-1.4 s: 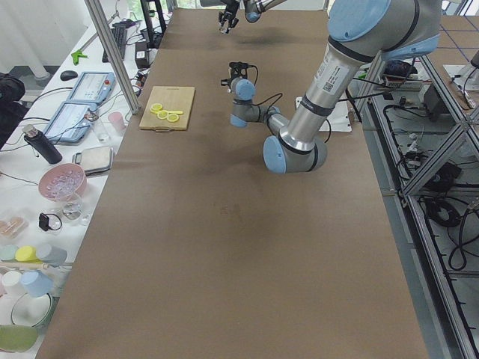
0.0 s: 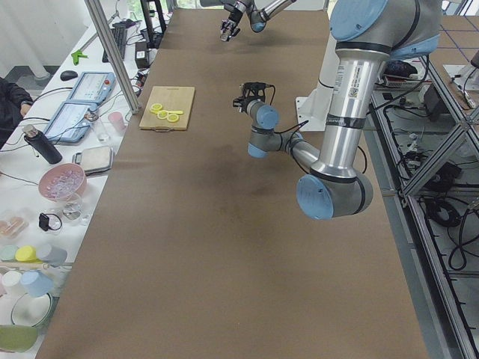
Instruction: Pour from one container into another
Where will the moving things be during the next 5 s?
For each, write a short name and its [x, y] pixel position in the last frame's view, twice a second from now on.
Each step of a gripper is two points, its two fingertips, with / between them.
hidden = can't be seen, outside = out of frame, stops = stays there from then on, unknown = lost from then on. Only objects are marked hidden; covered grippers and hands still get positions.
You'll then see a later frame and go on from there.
steel jigger: [242, 98] [229, 102] [215, 105] [205, 115] [196, 126] [193, 137] [192, 148] [190, 156] [189, 159] [193, 161] [197, 162]
small clear glass: [225, 35] [229, 39] [233, 42] [236, 44] [238, 46] [238, 46] [237, 45] [237, 45] [238, 45] [240, 47] [240, 49]
robot's left gripper: [240, 98]/[244, 98] [229, 102]/[233, 102] [212, 106]/[215, 105] [199, 116]/[201, 113] [191, 130]/[193, 127] [190, 148]/[190, 144] [190, 160]/[189, 157] [188, 161]/[187, 158] [186, 163]/[185, 160] [191, 166]/[190, 162] [195, 166]/[194, 162]
robot's right gripper: [227, 41]/[222, 38] [233, 42]/[228, 40] [236, 48]/[231, 45] [239, 51]/[233, 48] [240, 51]/[235, 49] [241, 52]/[235, 50] [242, 53]/[236, 51] [245, 52]/[234, 48] stops

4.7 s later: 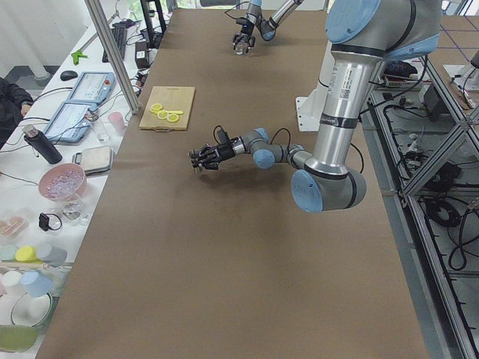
robot's left gripper: [193, 166]/[192, 162] [197, 165]/[196, 162] [198, 166]/[197, 162] [198, 166]/[197, 163] [199, 167]/[197, 162] [201, 170]/[197, 159] [203, 171]/[199, 156] [205, 169]/[200, 155] [205, 162]/[201, 148] [206, 154]/[203, 140] [206, 145]/[206, 133]
robot's right gripper: [247, 53]/[235, 50] [249, 52]/[238, 50] [251, 44]/[240, 42] [255, 35]/[245, 33] [252, 31]/[244, 30] [247, 27]/[242, 25] [241, 21]/[239, 18] [240, 19]/[239, 14] [245, 11]/[244, 4] stops

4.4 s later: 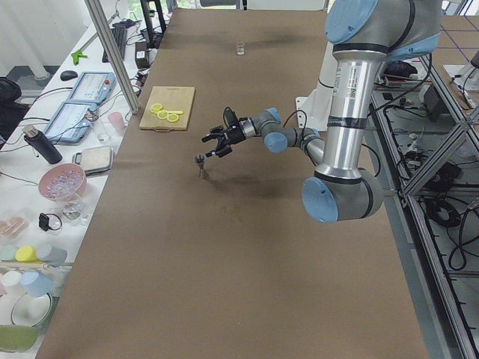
robot's left gripper: [206, 155]/[202, 142] [206, 146]/[205, 135] [208, 132]/[211, 123] [212, 120]/[220, 113] [213, 116]/[226, 113] [208, 114]/[223, 111] [202, 119]/[218, 113] [192, 138]/[208, 129] [186, 170]/[201, 157] [201, 219]/[212, 199] [232, 249]/[238, 224]

